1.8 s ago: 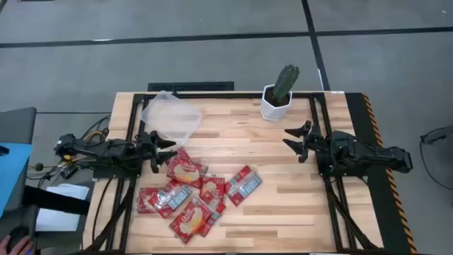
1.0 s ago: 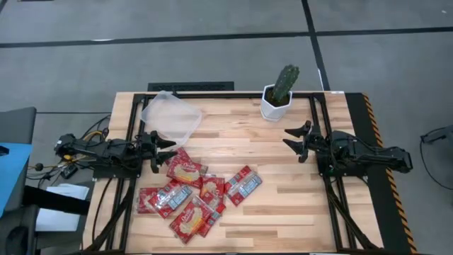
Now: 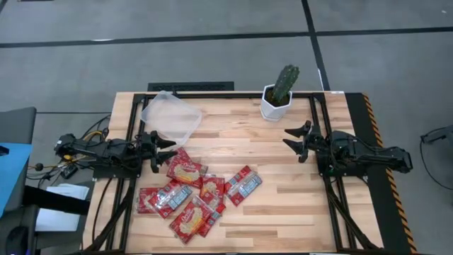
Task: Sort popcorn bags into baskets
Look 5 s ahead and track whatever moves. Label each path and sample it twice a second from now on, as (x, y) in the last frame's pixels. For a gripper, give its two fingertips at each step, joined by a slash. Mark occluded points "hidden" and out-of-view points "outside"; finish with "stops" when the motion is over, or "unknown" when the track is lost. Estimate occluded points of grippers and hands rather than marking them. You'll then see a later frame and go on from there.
red popcorn bag: (187, 172) (187, 172) (187, 172) (187, 172) (187, 172) (187, 172) (190, 172) (190, 146) (178, 126) (159, 114) (160, 111)
robot's left gripper: (176, 142)/(177, 152) (177, 144)/(176, 149) (174, 144)/(171, 147) (166, 155)/(172, 161) (167, 163)/(178, 168) (174, 170)/(180, 172) (180, 171)/(180, 171) (182, 153)/(182, 153) (161, 113)/(161, 113) (153, 110)/(153, 110) (157, 115)/(157, 115)
robot's right gripper: (283, 140)/(285, 131) (287, 132)/(286, 129) stops

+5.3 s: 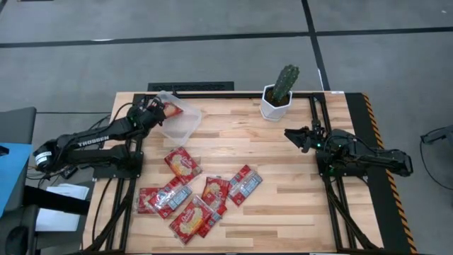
red popcorn bag: (183, 165) (183, 165) (183, 165) (183, 165) (183, 166) (185, 166) (191, 168) (196, 169) (199, 165) (201, 159) (194, 146)
robot's left gripper: (153, 112)/(156, 108) (176, 114)/(183, 112) (172, 155)/(181, 154) (166, 162)/(176, 158) (170, 167)/(180, 163) (174, 171)/(183, 167) (174, 161)/(178, 159) (185, 164)/(185, 164) (194, 164)/(194, 164) (196, 148)/(196, 148) (178, 109)/(178, 109)

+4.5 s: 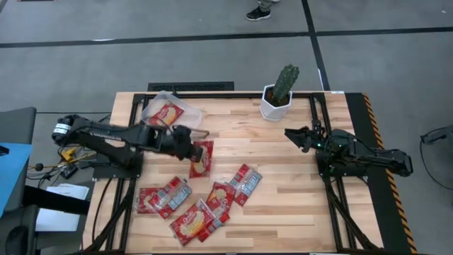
red popcorn bag: (201, 159) (194, 146) (187, 133) (182, 122) stops
robot's left gripper: (196, 148)/(196, 148) (178, 109)/(178, 109) (173, 107)/(173, 107) (183, 113)/(183, 113) (180, 113)/(182, 115) (185, 114)/(191, 118) (206, 147)/(210, 156) (217, 166)/(218, 177) (220, 174)/(218, 186) (218, 184)/(217, 191) (222, 176)/(222, 176)

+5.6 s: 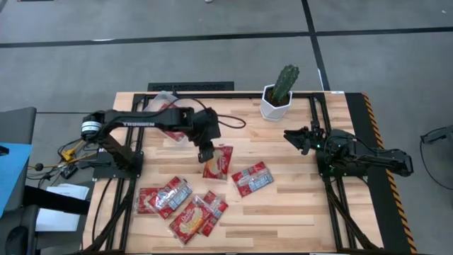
red popcorn bag: (218, 163) (212, 147) (201, 145) (184, 127) (171, 115) (166, 112) stops
robot's left gripper: (215, 149)/(215, 149) (205, 135)/(205, 135) (196, 132)/(196, 132) (180, 112)/(180, 112) (167, 97)/(167, 97) (166, 102)/(166, 102) (166, 99)/(166, 99) (164, 88)/(163, 95) (204, 116)/(205, 120) (236, 138)/(236, 147) (246, 157)/(247, 170)

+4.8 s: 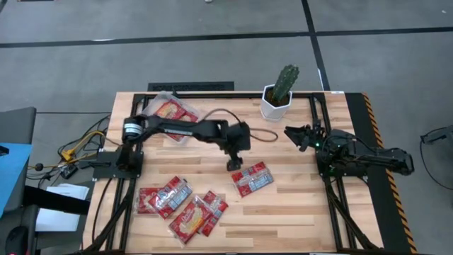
red and blue popcorn bag: (252, 179) (253, 180) (256, 176) (238, 159) (215, 130) (187, 107) (182, 117) (181, 122) stops
robot's left gripper: (243, 149)/(244, 162) (248, 165)/(249, 178) (244, 173)/(245, 174) (236, 157)/(236, 157) (210, 123)/(210, 123) (180, 101)/(180, 101) (175, 111)/(175, 111) (180, 121)/(180, 121) (177, 121)/(180, 125) (180, 139)/(185, 145) (176, 161)/(182, 169)

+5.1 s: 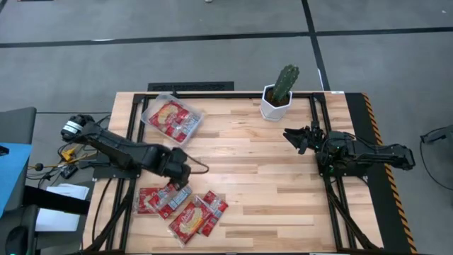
red and blue popcorn bag: (170, 198) (170, 198) (170, 201) (173, 200) (183, 186) (185, 146) (168, 106) (161, 113) stops
robot's left gripper: (174, 165)/(181, 173) (172, 178)/(178, 186) (171, 187)/(176, 193) (175, 189)/(175, 190) (189, 176)/(189, 176) (192, 133)/(192, 133) (171, 95)/(171, 95) (163, 101)/(163, 101) (162, 102)/(163, 102) (159, 100)/(165, 103) (183, 127)/(187, 131)

